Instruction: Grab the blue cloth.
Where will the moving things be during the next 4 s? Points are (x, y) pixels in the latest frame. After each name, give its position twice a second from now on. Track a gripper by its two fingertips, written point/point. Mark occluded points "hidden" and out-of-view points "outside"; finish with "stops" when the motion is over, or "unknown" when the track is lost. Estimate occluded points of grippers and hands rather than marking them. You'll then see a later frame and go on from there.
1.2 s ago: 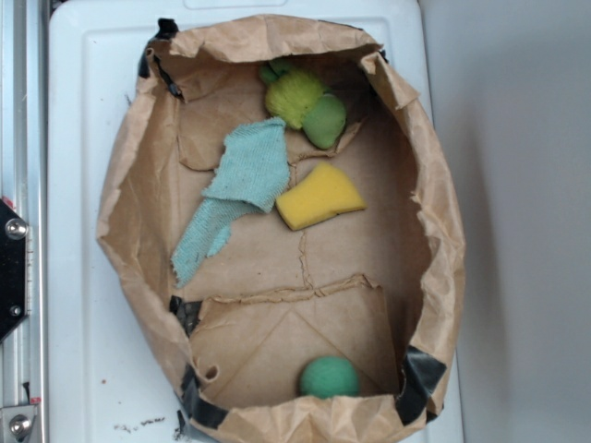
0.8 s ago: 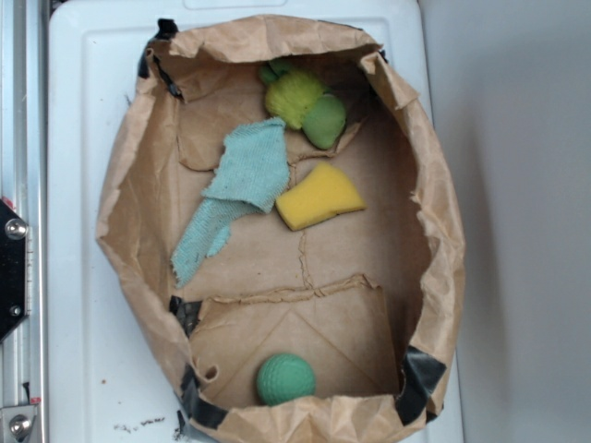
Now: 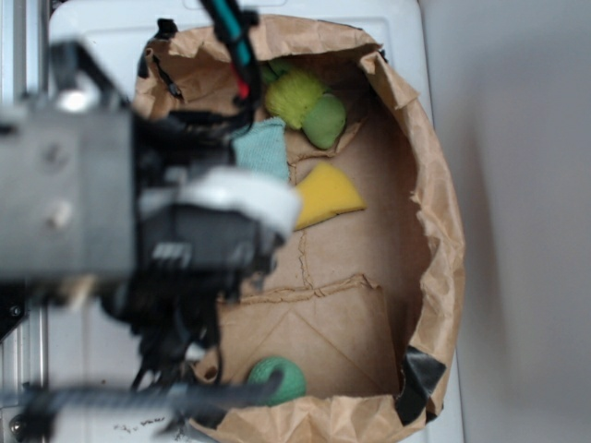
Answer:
blue cloth: (233, 192) (233, 192) (233, 192) (233, 192) (231, 193) (236, 197) (244, 204) (233, 203) (223, 209)
yellow sponge: (320, 197) (320, 197) (320, 197) (320, 197) (320, 197) (320, 199) (329, 203) (334, 203) (352, 207)
green ball: (276, 384) (271, 385) (271, 385) (271, 385) (269, 383) (266, 379) (263, 377) (266, 379) (272, 385)
black robot gripper: (194, 196)/(166, 300) (258, 140)/(229, 241) (263, 139)/(235, 224) (262, 141)/(235, 220) (250, 164)/(232, 215) (260, 182)/(251, 207) (286, 192)/(280, 210) (286, 187)/(279, 206) (292, 185)/(285, 203)

